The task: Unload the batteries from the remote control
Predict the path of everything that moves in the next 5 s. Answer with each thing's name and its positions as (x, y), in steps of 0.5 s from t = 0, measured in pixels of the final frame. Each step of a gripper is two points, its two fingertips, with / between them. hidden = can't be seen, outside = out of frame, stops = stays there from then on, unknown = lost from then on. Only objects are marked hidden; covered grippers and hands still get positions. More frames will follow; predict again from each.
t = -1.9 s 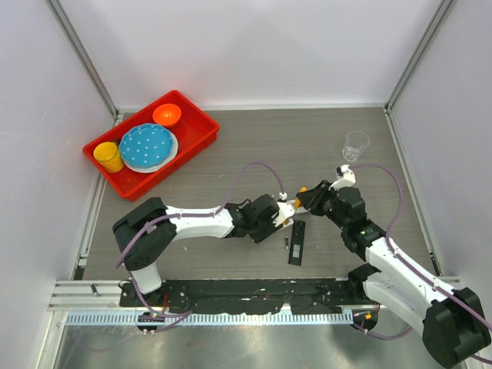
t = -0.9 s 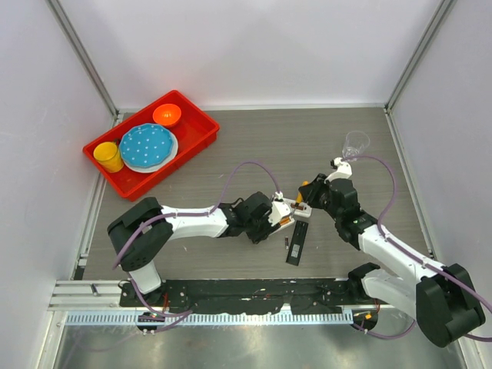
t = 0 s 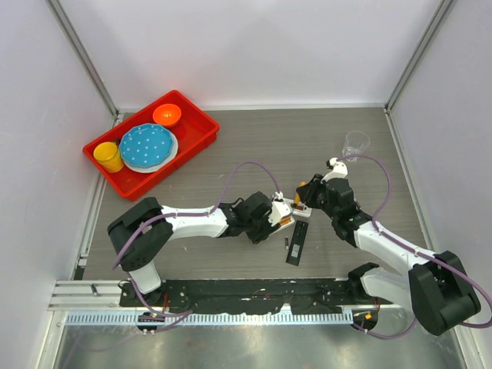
robot's left gripper: (262, 230)/(266, 238) (262, 230)/(266, 238) (262, 230)/(266, 238) (262, 230)/(266, 238) (262, 230)/(266, 238) (263, 231)/(267, 239) (271, 212)/(280, 230) (267, 223)/(275, 240) (267, 230)/(270, 237) stops

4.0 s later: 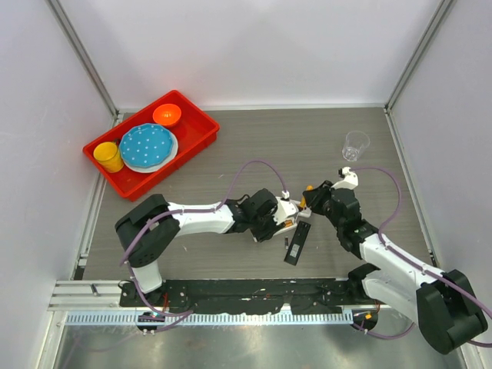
orange-handled screwdriver: (303, 201) (302, 200) (302, 199) (301, 198) (300, 199) (298, 199) (294, 201) (292, 202) stops
orange battery: (288, 225) (288, 225) (288, 225) (288, 225) (288, 225) (288, 225) (286, 231) (282, 241) (280, 242) (280, 244) (273, 244)
orange battery: (287, 223) (287, 223) (287, 223) (287, 223) (287, 223) (287, 223) (287, 223) (287, 223) (286, 225) (285, 231) (281, 234)
black battery: (287, 243) (287, 243) (287, 243) (287, 243) (287, 243) (287, 243) (287, 243) (288, 245) (287, 246) (285, 247) (279, 253)
robot's left gripper: (267, 230)/(270, 237) (267, 230)/(271, 237) (267, 230)/(271, 237) (267, 230)/(271, 237) (267, 230)/(271, 237) (267, 230)/(271, 237) (267, 230)/(271, 238) (267, 230)/(271, 238) (263, 222)/(272, 239) (254, 213)/(264, 229) (252, 209)/(261, 222)
robot's right gripper: (305, 193)/(309, 194) (304, 193)/(308, 194) (303, 191)/(307, 192) (304, 189)/(308, 190) (301, 190)/(305, 191) (298, 189)/(302, 191) (289, 192)/(292, 194) (289, 191)/(292, 193) (293, 192)/(296, 194) stops

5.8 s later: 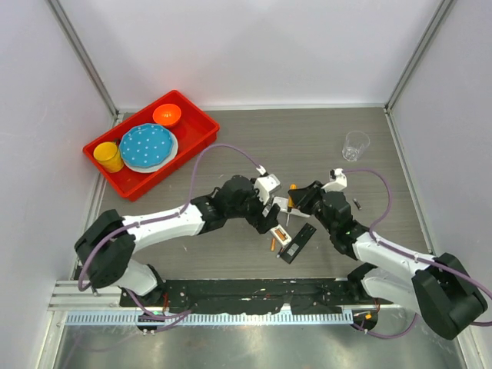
orange-handled screwdriver: (290, 204) (292, 198) (289, 200) (283, 207) (282, 211) (286, 213) (292, 213) (292, 215) (291, 217) (289, 220) (286, 221)
robot's left gripper: (264, 206)/(278, 223) (290, 211)/(296, 218) (287, 214)/(287, 214) (279, 218)/(279, 218) (276, 221)/(276, 222) (266, 212)/(274, 223) (265, 227)/(267, 229) (267, 235)/(267, 235) (267, 236)/(267, 237) (269, 239)/(269, 239) (270, 239)/(270, 239)
robot's right gripper: (290, 192)/(294, 193) (292, 186)/(295, 187) (287, 186)/(300, 190) (286, 190)/(295, 192) (284, 198)/(285, 198) (290, 199)/(293, 199) (297, 200)/(300, 201) (294, 203)/(298, 204) (292, 205)/(296, 206) (290, 208)/(294, 208) (286, 208)/(289, 208)

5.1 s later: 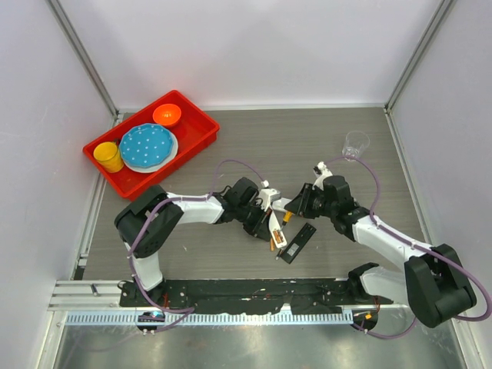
orange battery: (278, 237) (278, 237) (278, 237) (279, 237) (280, 238) (280, 237) (280, 236) (284, 232) (293, 225) stops
robot's left gripper: (270, 239)/(270, 239) (270, 239)/(270, 239) (271, 240)/(271, 240) (272, 240)/(272, 240) (272, 240)/(272, 240) (272, 240)/(272, 240) (272, 239)/(272, 239) (273, 239)/(273, 239) (275, 238)/(275, 238) (269, 238)/(270, 238) (246, 216)/(260, 228)

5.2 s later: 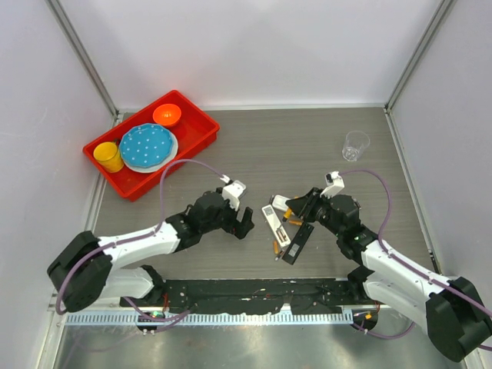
orange-handled screwdriver: (285, 218) (282, 216) (268, 215) (246, 215) (233, 220) (219, 223) (206, 226) (200, 224) stops
robot's left gripper: (235, 210)/(253, 223) (224, 201)/(247, 213) (220, 197)/(243, 209) (214, 197)/(238, 208) (212, 197)/(236, 208) (212, 198)/(236, 210) (218, 202)/(241, 215) (234, 200)/(256, 213) (232, 189)/(256, 195) (231, 195)/(254, 200) (190, 190)/(214, 184)
robot's right gripper: (287, 202)/(291, 203) (285, 201)/(288, 201) (268, 201)/(272, 202) (244, 205)/(248, 205) (240, 201)/(257, 201) (255, 189)/(276, 189) (284, 198)/(308, 196) (296, 205)/(321, 204) (299, 207)/(324, 207) stops

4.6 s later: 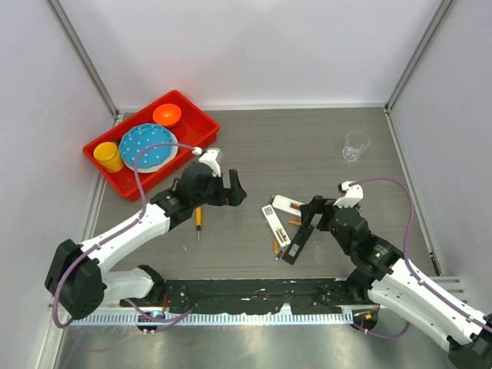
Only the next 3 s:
robot's left gripper: (221, 191)/(245, 193) (178, 191)/(201, 182) (169, 189)/(193, 182) (168, 193)/(190, 186) (175, 207)/(197, 199) (173, 208)/(194, 199) (172, 190)/(196, 183)
robot's right gripper: (301, 207)/(327, 208) (302, 207)/(328, 208) (303, 206)/(329, 208) (304, 205)/(331, 207) (304, 205)/(330, 209) (312, 204)/(334, 211) (308, 184)/(337, 185)

